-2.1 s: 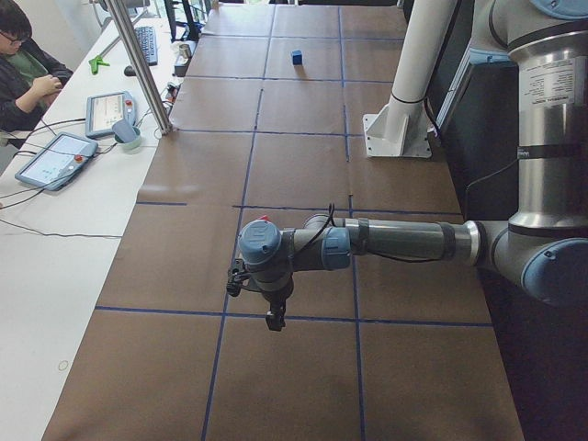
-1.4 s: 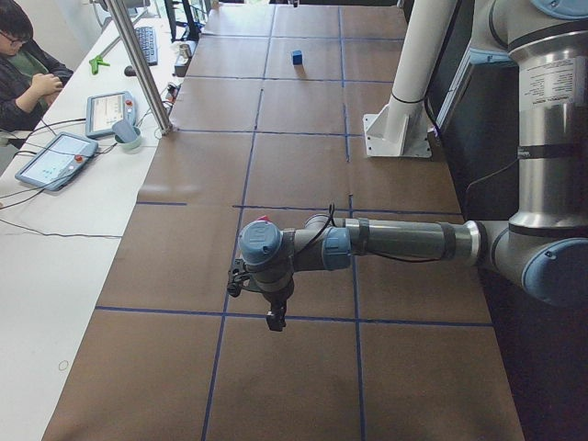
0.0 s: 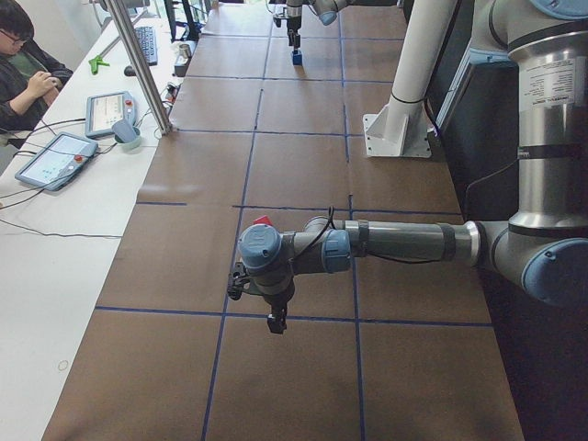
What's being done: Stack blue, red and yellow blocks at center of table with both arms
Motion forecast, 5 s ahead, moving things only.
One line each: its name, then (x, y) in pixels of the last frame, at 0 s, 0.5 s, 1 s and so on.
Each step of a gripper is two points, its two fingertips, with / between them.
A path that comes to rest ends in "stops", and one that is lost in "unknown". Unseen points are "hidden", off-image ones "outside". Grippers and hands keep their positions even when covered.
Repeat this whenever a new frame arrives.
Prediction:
blue block: (297, 58) (297, 58) (293, 66) (289, 75) (284, 84) (286, 101) (288, 119) (288, 129) stops
robot's left gripper: (283, 327)/(290, 294) (283, 327)/(290, 294) (284, 327)/(290, 295) (283, 327)/(290, 294) (283, 326)/(289, 294) (283, 327)/(289, 294) (283, 327)/(289, 294) (283, 327)/(289, 294) (282, 327)/(289, 294) (281, 325)/(288, 292) (272, 315)/(281, 284)
robot's right gripper: (296, 57)/(292, 50) (299, 62)/(294, 54) (300, 64)/(296, 58) (293, 66)/(290, 62) (285, 87)/(284, 82) (289, 117)/(290, 111) (290, 133)/(292, 126) (290, 136)/(292, 127) (285, 131)/(288, 119) (274, 98)/(275, 87) (264, 52)/(261, 42)

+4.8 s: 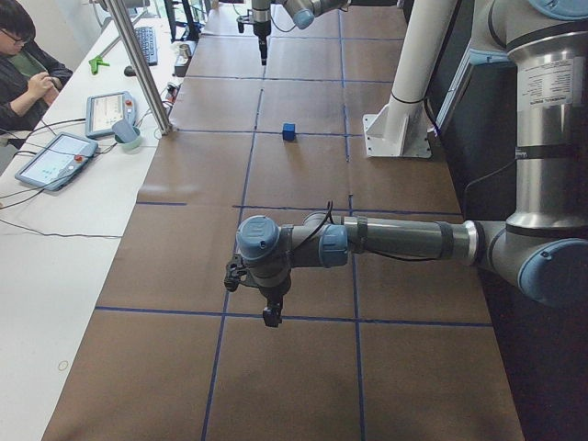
red block: hidden hidden hidden (264, 227) (264, 227) (264, 227) (264, 227) (264, 228) (264, 229) (261, 218) (258, 203)
robot's left gripper: (278, 321)/(286, 289) (254, 302)/(266, 271) (236, 286)/(252, 258) (240, 248)/(261, 229) (257, 231)/(279, 218) (262, 231)/(284, 219) (258, 230)/(280, 218) (258, 231)/(279, 219) (255, 234)/(276, 221) (257, 236)/(273, 226) (260, 225)/(269, 215)
robot's right gripper: (266, 70)/(265, 60) (270, 30)/(264, 21) (298, 7)/outside (307, 5)/outside stops

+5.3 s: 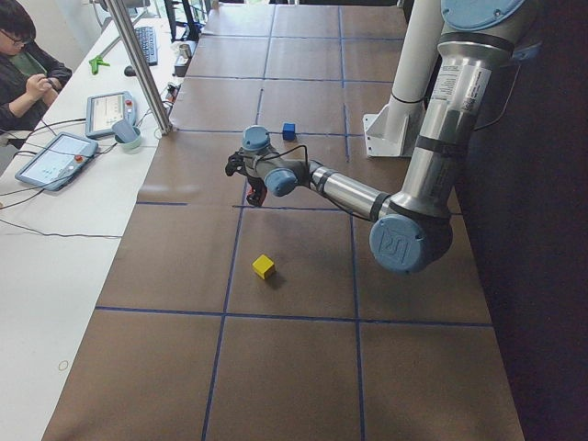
red block: (256, 195) (263, 156) (271, 133) (279, 118) (283, 115) (285, 119) (286, 121) stops
robot's left gripper: (258, 206)/(265, 194) (264, 162)/(267, 152) (279, 131)/(281, 122) (283, 118)/(284, 110) (287, 122)/(288, 114) (288, 127)/(289, 119) (290, 129)/(291, 121) (290, 127)/(291, 116) (276, 126)/(281, 112) (250, 178)/(264, 163) (246, 244)/(265, 227)

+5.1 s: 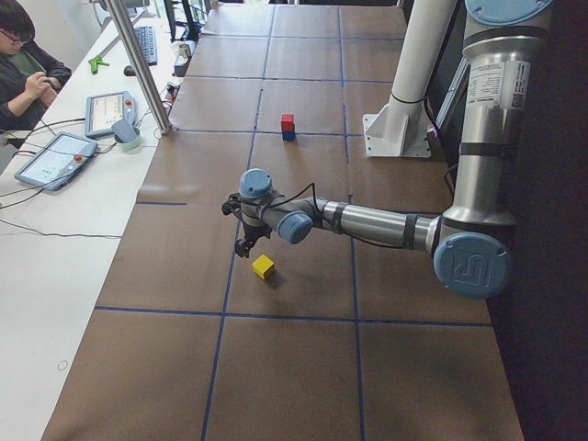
yellow block: (264, 266) (264, 266) (264, 267) (265, 267) (263, 246) (267, 214) (277, 174) (287, 133) (291, 112) stops
robot's left gripper: (248, 256)/(267, 238) (252, 275)/(269, 255) (254, 275)/(270, 255) (261, 275)/(277, 255) (262, 260)/(271, 248) (262, 206)/(267, 195) (282, 146)/(284, 136) (292, 121)/(292, 112) (291, 120)/(291, 111) (289, 120)/(289, 111) (286, 119)/(287, 111)

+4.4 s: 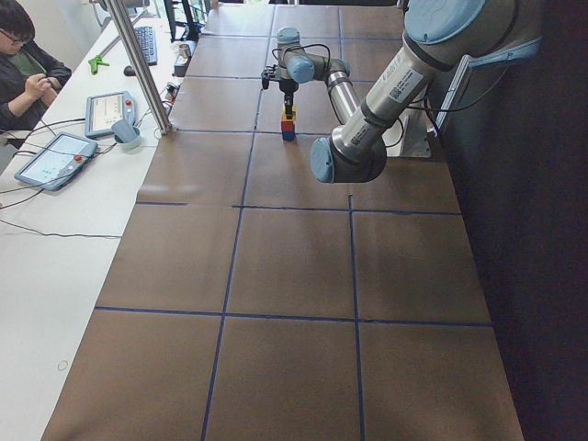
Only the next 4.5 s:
robot's left gripper: (289, 120)/(290, 111) (287, 119)/(287, 111) (285, 120)/(286, 111) (284, 120)/(286, 109) (273, 113)/(276, 98) (252, 145)/(262, 128) (242, 229)/(254, 205) (271, 304)/(278, 273) (291, 326)/(294, 293) (291, 324)/(295, 291)

